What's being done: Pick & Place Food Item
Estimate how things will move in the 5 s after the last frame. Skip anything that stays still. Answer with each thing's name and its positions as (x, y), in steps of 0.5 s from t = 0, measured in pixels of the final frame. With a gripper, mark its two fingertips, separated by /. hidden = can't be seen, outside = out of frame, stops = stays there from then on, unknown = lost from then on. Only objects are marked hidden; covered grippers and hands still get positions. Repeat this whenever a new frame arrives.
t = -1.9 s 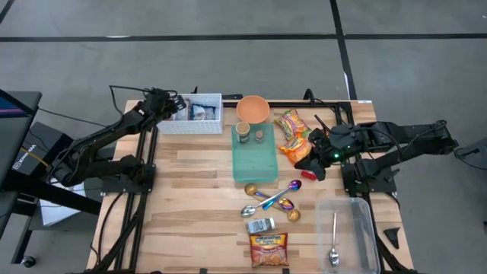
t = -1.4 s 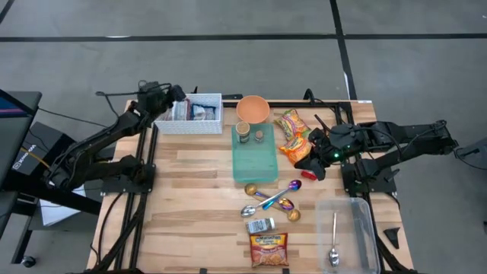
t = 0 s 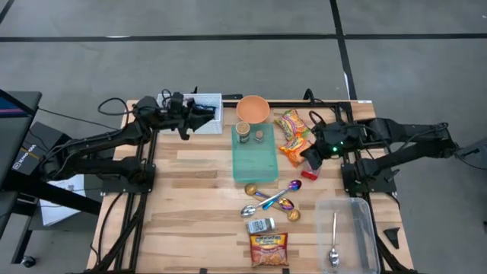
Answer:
orange snack bag: (298, 148) (298, 148) (298, 148) (298, 148) (299, 148) (298, 146) (295, 144) (290, 143) (282, 141) stops
robot's left gripper: (215, 113)/(215, 116) (214, 106)/(213, 110) (215, 109)/(215, 113) (215, 110)/(215, 114) (216, 111)/(216, 115) (217, 113)/(216, 117) (222, 125)/(222, 133) (253, 133)/(257, 146) (266, 145)/(270, 156) (271, 141)/(274, 155) (273, 143)/(273, 150)
robot's right gripper: (299, 155)/(300, 154) (297, 160)/(299, 150) (295, 160)/(294, 149) (295, 154)/(295, 147) (296, 155)/(296, 151) (296, 147)/(296, 147) (300, 144)/(300, 144) (291, 140)/(291, 140) (285, 140)/(285, 140) (277, 143)/(277, 143) (277, 143)/(277, 143)

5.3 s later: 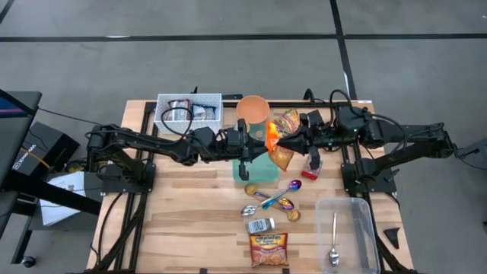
orange snack bag: (279, 145) (255, 137) (230, 113) (212, 93) (207, 97) (192, 103) (180, 109) (183, 109) (196, 109) (206, 108) (209, 109)
robot's left gripper: (273, 147)/(273, 148) (250, 136)/(250, 136) (224, 114)/(224, 114) (207, 92)/(207, 93) (202, 97)/(202, 97) (182, 107)/(182, 107) (173, 105)/(173, 105) (183, 104)/(183, 104) (197, 106)/(197, 106) (208, 104)/(208, 104) (211, 109)/(214, 109)

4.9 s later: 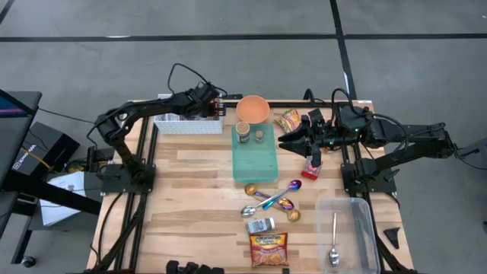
robot's left gripper: (211, 110)/(212, 110) (208, 99)/(215, 99) (211, 98)/(212, 98) (206, 105)/(206, 105) (209, 101)/(209, 101) (211, 110)/(211, 110) (209, 101)/(209, 101) (225, 100)/(225, 100) (218, 119)/(218, 119) (218, 115)/(219, 119) (218, 114)/(219, 124)
robot's right gripper: (279, 145)/(278, 140) (279, 146)/(278, 140) (279, 146)/(278, 140) (279, 147)/(278, 141) (280, 149)/(279, 144) (280, 150)/(279, 144) (280, 150)/(279, 145) (285, 147)/(285, 141) (291, 146)/(292, 141) (305, 154)/(310, 151) (307, 156)/(324, 153)

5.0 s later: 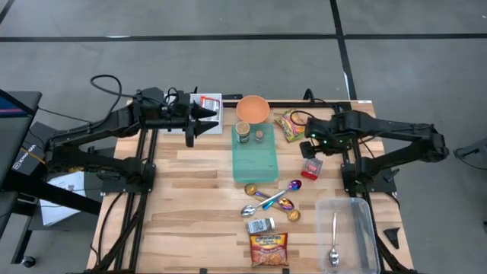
red-lidded spice jar: (312, 168) (312, 168) (312, 168) (312, 168) (310, 169) (308, 170) (296, 152) (283, 131) (270, 113) (265, 118) (263, 122)
robot's left gripper: (218, 114)/(219, 124) (219, 121)/(220, 131) (219, 122)/(220, 132) (219, 122)/(220, 132) (219, 122)/(220, 132) (219, 121)/(220, 131) (219, 120)/(222, 130) (256, 117)/(260, 132) (263, 116)/(270, 124) (262, 123)/(269, 130) (262, 127)/(267, 133)
robot's right gripper: (307, 156)/(324, 153) (304, 159)/(324, 156) (305, 162)/(324, 168) (300, 160)/(318, 168) (295, 168)/(312, 174) (299, 168)/(311, 173) (288, 128)/(298, 135) (275, 99)/(286, 99) (261, 111)/(272, 108) (253, 119)/(264, 115) (253, 124)/(262, 118)

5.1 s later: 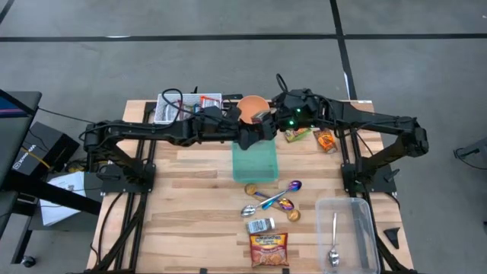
red-lidded spice jar: (263, 123) (266, 131) (276, 167) (263, 186) (251, 189) (244, 189) (236, 195) (234, 191) (240, 167) (240, 151) (240, 152)
robot's left gripper: (261, 127)/(267, 134) (253, 136)/(257, 152) (247, 141)/(245, 162) (249, 163)/(243, 185) (247, 175)/(237, 197) (245, 179)/(238, 195) (243, 182)/(236, 195) (229, 182)/(225, 194) (239, 165)/(239, 171) (238, 149)/(236, 150) (237, 152)/(235, 152)
robot's right gripper: (253, 125)/(261, 119) (257, 129)/(263, 124) (268, 172)/(266, 165) (258, 195)/(254, 191) (243, 194)/(240, 192) (236, 194)/(234, 192) (236, 193)/(234, 190) (247, 175)/(244, 169) (255, 160)/(254, 143) (254, 163)/(255, 139) (248, 166)/(249, 140)

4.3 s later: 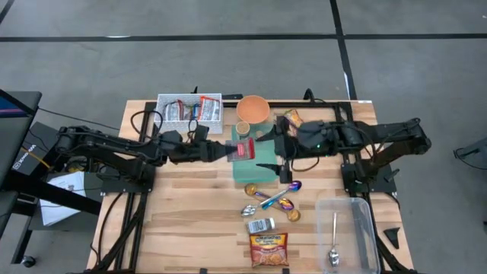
red-lidded spice jar: (240, 150) (240, 152) (239, 153) (239, 155) (249, 152) (260, 149) stops
robot's left gripper: (238, 150)/(237, 150) (238, 152)/(236, 153) (237, 153)/(235, 154) (238, 154)/(235, 154) (234, 180)/(231, 188) (222, 188)/(214, 194) (206, 153)/(205, 153) (193, 144)/(193, 144) (195, 146)/(195, 146) stops
robot's right gripper: (256, 163)/(256, 141) (250, 164)/(251, 138) (243, 166)/(244, 140) (244, 164)/(244, 143) (253, 163)/(254, 143) (264, 155)/(267, 138) (255, 154)/(258, 138) (258, 160)/(260, 145) (261, 156)/(262, 141) (261, 149)/(262, 135) (261, 154)/(263, 140)

